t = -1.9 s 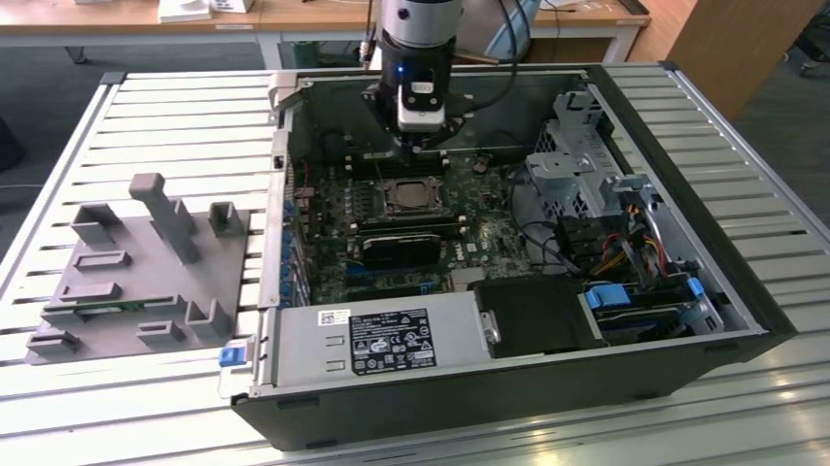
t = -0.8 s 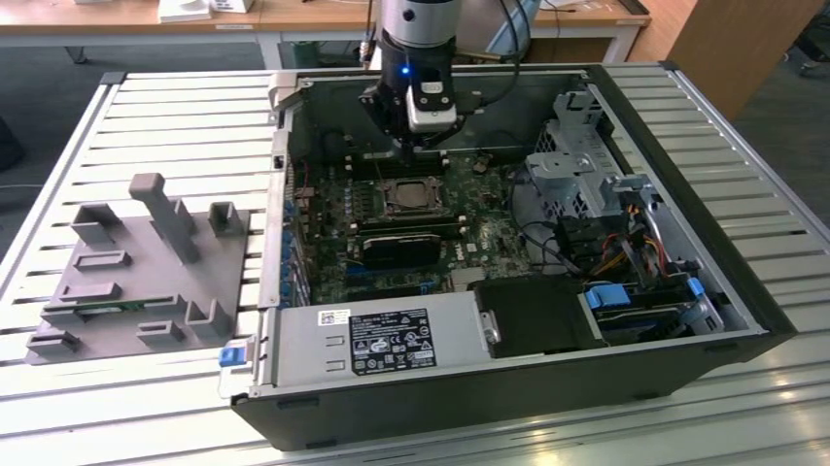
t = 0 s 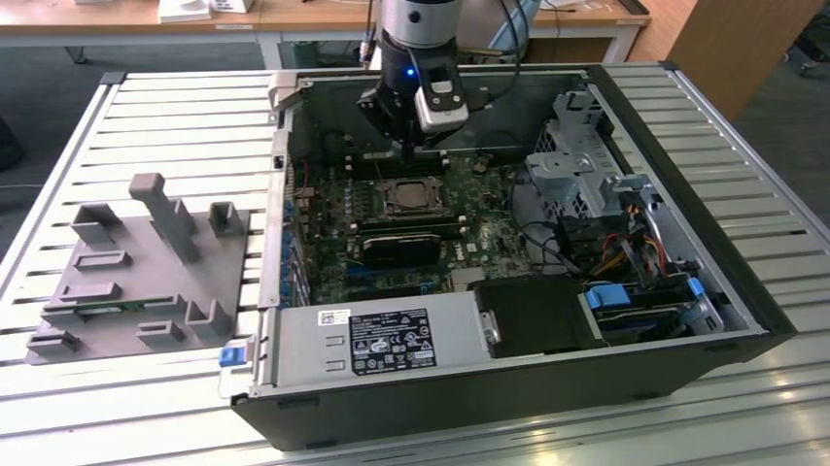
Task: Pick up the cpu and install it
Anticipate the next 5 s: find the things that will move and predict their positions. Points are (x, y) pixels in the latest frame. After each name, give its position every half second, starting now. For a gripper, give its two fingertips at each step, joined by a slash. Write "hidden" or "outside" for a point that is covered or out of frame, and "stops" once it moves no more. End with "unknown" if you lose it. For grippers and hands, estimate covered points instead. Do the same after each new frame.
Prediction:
gripper: (408, 172)/(407, 172) (408, 172)/(407, 172) (408, 172)/(408, 172) (408, 172)/(408, 172) (408, 172)/(408, 172) (408, 173)/(407, 173) (400, 173)/(400, 173) (392, 173)/(392, 173) (382, 175)/(382, 175) (373, 175)/(373, 175) (368, 173)/(367, 173)

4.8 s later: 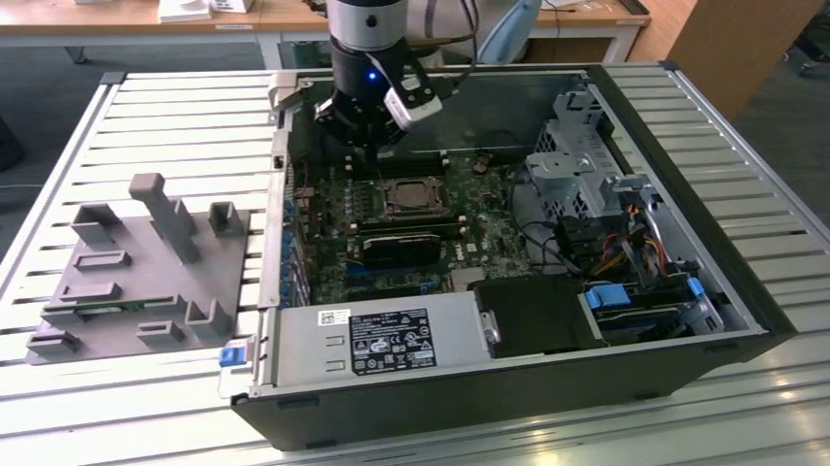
metal CPU socket lever: (379, 171) (379, 171) (379, 171) (379, 171) (379, 171) (382, 169) (389, 168) (402, 170) stops
gripper: (371, 174)/(370, 174) (363, 168)/(363, 168) (361, 162)/(361, 162) (364, 162)/(363, 162) (367, 162)/(366, 162) (376, 161)/(376, 161) (381, 161)/(381, 161) stops

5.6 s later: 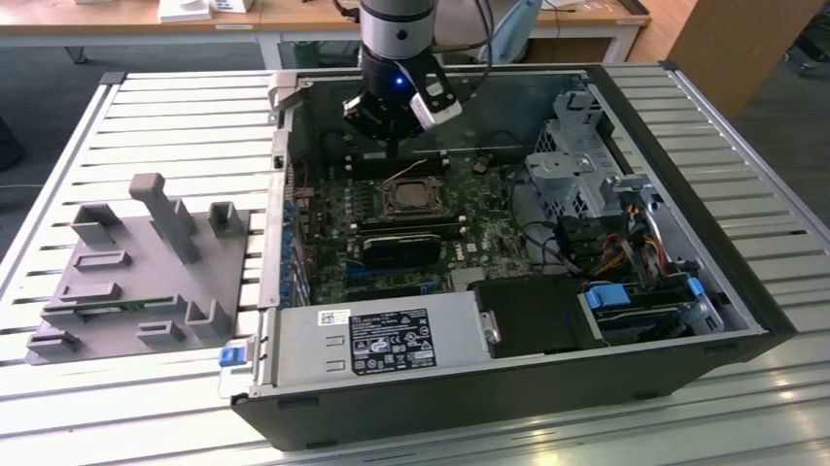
gripper: (392, 164)/(391, 164) (396, 168)/(395, 168) (397, 170)/(397, 170) (399, 172)/(399, 172) (402, 172)/(402, 172) (406, 172)/(406, 172) (410, 172)/(410, 172) (415, 172)/(415, 172) (417, 174)/(417, 174) stops

